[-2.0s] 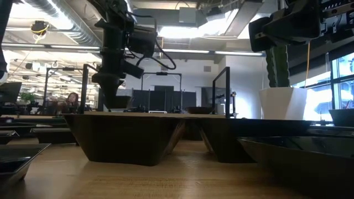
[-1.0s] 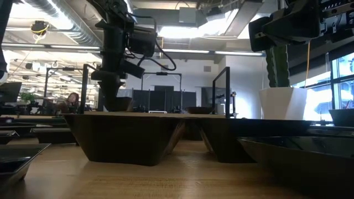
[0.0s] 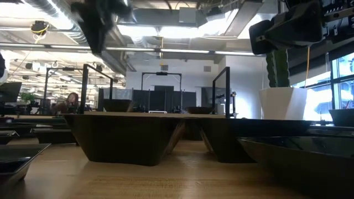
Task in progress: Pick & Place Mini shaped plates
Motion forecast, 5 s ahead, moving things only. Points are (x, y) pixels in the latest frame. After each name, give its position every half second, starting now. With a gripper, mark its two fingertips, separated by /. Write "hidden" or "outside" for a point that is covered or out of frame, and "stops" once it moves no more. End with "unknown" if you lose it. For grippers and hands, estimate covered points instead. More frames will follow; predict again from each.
small black square bowl: (125, 138) (125, 138) (125, 138) (125, 138) (125, 138) (125, 138) (125, 138) (125, 138) (133, 136) (142, 131) (133, 131)
robot's left gripper: (98, 53)/(95, 53) (111, 12)/(112, 12) (107, 3)/(107, 3) (93, 18)/(93, 18) (95, 47)/(95, 47) stops
robot's right gripper: (266, 26)/(264, 26) (267, 26)/(264, 27) (260, 30)/(258, 30) (254, 29)/(252, 30) (244, 11)/(242, 12) (178, 30)/(177, 31) (80, 66)/(76, 67) (61, 77)/(53, 77) (47, 114)/(43, 108) (51, 117)/(48, 110) (63, 118)/(61, 112)

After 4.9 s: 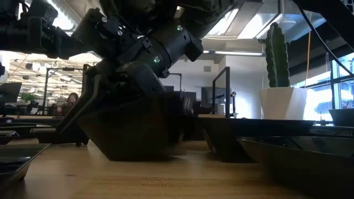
small black square bowl: (134, 128) (126, 140) stops
shallow black rectangular plate: (63, 136) (63, 136) (63, 136) (63, 136) (63, 136) (63, 135) (64, 135) (70, 109) (116, 33) (154, 6) (161, 34)
robot's right gripper: (60, 122)/(59, 115) (65, 81)/(62, 80) (72, 101)/(69, 102) (71, 97)/(67, 98) (63, 111)/(60, 111) (63, 130)/(60, 129) (65, 130)/(65, 130) (77, 102)/(77, 102) outside outside (160, 26)/(160, 26)

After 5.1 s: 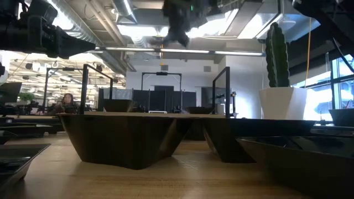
shallow black rectangular plate: (161, 41) (164, 88) (164, 101) (164, 110) stops
robot's left gripper: (95, 47)/(95, 47) (95, 43)/(95, 42) (95, 40)/(95, 40) (95, 40)/(95, 40) (95, 40)/(95, 40) (95, 42)/(95, 42) (95, 43)/(95, 43) (95, 48)/(95, 48) (94, 47)/(94, 47) (95, 49)/(95, 49) (95, 50)/(95, 50)
robot's right gripper: (165, 41)/(165, 42) (170, 82)/(170, 82) (168, 93)/(169, 93) (168, 104)/(168, 104) (167, 104)/(168, 104) (161, 80)/(162, 84) (176, 53)/(175, 54) (217, 56)/(217, 56) outside outside outside

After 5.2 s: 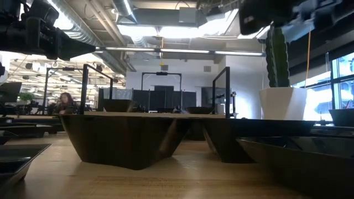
robot's left gripper: (95, 50)/(95, 50) (95, 50)/(95, 50) (95, 49)/(95, 49) (95, 50)/(95, 49) (95, 49)/(95, 49) (95, 49)/(95, 49) (91, 35)/(91, 35) (93, 47)/(93, 47) stops
robot's right gripper: outside (251, 12)/(250, 12) (241, 46)/(241, 46) (232, 43)/(232, 43) (230, 38)/(230, 38) (232, 40)/(232, 40) (237, 28)/(236, 28) (227, 36)/(226, 36) (228, 47)/(227, 48) (230, 53)/(230, 54) (225, 60)/(224, 61)

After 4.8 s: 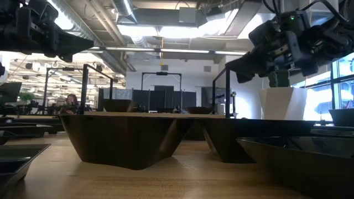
robot's left gripper: (94, 45)/(93, 45) (94, 45)/(94, 45) (94, 39)/(94, 39) (92, 18)/(92, 18) stops
robot's right gripper: (225, 60)/(224, 60) (229, 58)/(227, 59) (214, 54)/(213, 54) (213, 18)/(212, 19) (302, 70)/(300, 71) (301, 65)/(293, 75) outside outside outside outside outside

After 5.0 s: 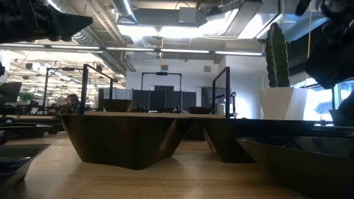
black oval dish: hidden hidden (218, 18) (199, 64) (190, 94) (196, 97) (200, 106) (201, 109) stops
robot's right gripper: outside outside (205, 8)/(205, 8) (193, 61)/(193, 61) (197, 87)/(197, 87) (203, 90)/(203, 90) (202, 95)/(203, 95) (192, 79)/(193, 79) outside outside outside

